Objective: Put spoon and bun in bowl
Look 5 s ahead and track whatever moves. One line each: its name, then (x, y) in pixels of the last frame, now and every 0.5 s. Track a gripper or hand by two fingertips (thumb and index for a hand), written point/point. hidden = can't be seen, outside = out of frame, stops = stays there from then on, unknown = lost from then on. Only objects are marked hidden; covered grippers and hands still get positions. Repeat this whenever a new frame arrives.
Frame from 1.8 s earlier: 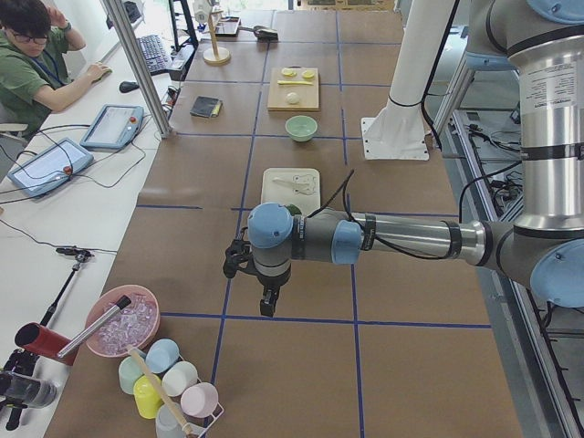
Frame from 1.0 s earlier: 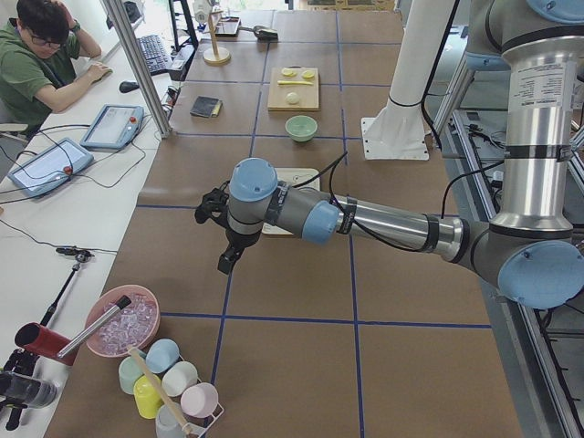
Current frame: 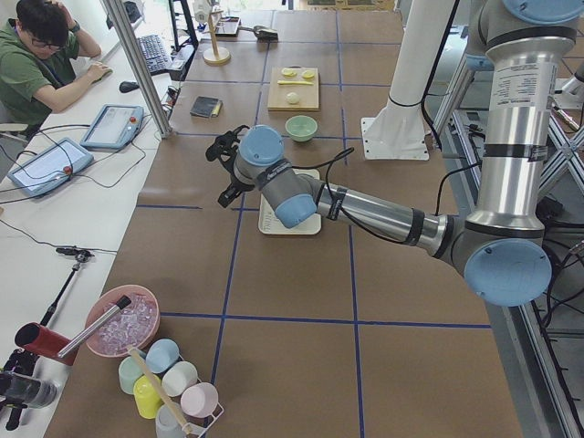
white spoon: hidden (295, 184) (295, 184) (295, 184) (295, 184) (294, 182) (290, 155) (289, 138) (294, 133) stops
human hand (raised) on the left: (59, 14)/(52, 5) (60, 15)/(53, 6) (65, 22)/(57, 12) (70, 31)/(62, 23) (75, 40)/(67, 34) (79, 48)/(72, 43) (79, 36)/(73, 29) (80, 30)/(73, 22) (81, 33)/(74, 24) (80, 36)/(74, 28) (78, 41)/(72, 33)
robot's left gripper: (229, 196)/(250, 177) (247, 179)/(262, 161) (268, 188)/(277, 171) (279, 188)/(285, 173) (280, 186)/(284, 177) (282, 182)/(282, 181) (281, 166)/(281, 164) (277, 129)/(276, 128) (285, 126)/(284, 125) (288, 131)/(285, 120) (273, 138)/(278, 121)

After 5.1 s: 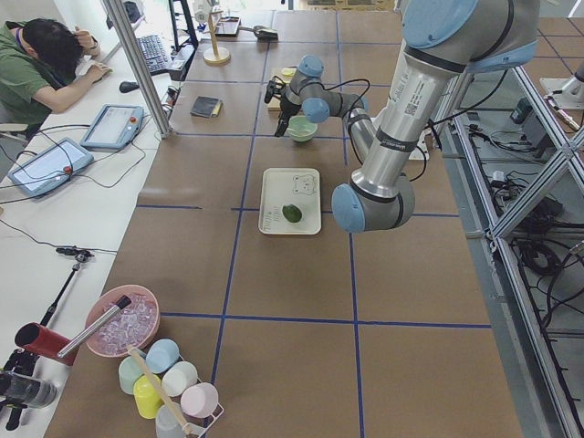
white round bun: hidden hidden hidden (292, 98) (292, 98) (292, 98) (292, 98) (292, 98) (296, 107) (300, 118) (303, 127)
human hand (raised) on the left: (78, 42)/(72, 34) (80, 41)/(74, 33) (82, 40)/(77, 31) (85, 38)/(79, 30) (82, 37)/(76, 29) (80, 37)/(73, 29) (78, 39)/(71, 31) (77, 42)/(70, 33) (71, 35)/(63, 27) (65, 28)/(57, 20) (61, 22)/(52, 15)
robot's left gripper: (268, 140)/(274, 124) (222, 178)/(240, 164) (230, 264)/(246, 239) (253, 305)/(264, 275) stops
robot's right gripper: (285, 8)/(283, 3) (284, 9)/(280, 4) (283, 21)/(279, 16) (283, 48)/(279, 41) (290, 84)/(287, 74) (298, 101)/(294, 91) (297, 104)/(295, 99) (295, 104)/(294, 102) (298, 113)/(298, 111) (306, 123)/(305, 118) (308, 121)/(305, 109)

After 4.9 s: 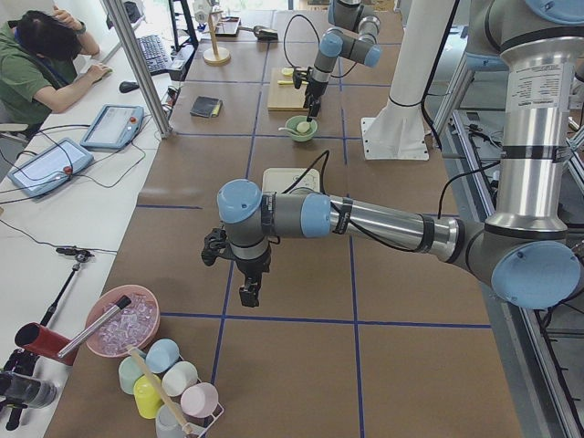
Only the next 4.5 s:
human hand (raised) on the left: (60, 22)/(51, 15) (66, 25)/(59, 16) (73, 29)/(67, 18) (76, 32)/(71, 20) (78, 36)/(75, 23) (79, 39)/(78, 24) (77, 32)/(71, 17) (78, 36)/(73, 28) (80, 43)/(79, 47) (82, 49)/(84, 60)
robot's left gripper: (255, 304)/(265, 273) (255, 304)/(266, 273) (257, 305)/(268, 274) (265, 309)/(277, 278) (271, 312)/(280, 279) (267, 311)/(277, 278) (268, 319)/(278, 285) stops
robot's right gripper: (308, 123)/(306, 111) (294, 100)/(291, 89) (272, 61)/(266, 51) (269, 27)/(261, 19) (283, 7)/outside (297, 6)/outside stops

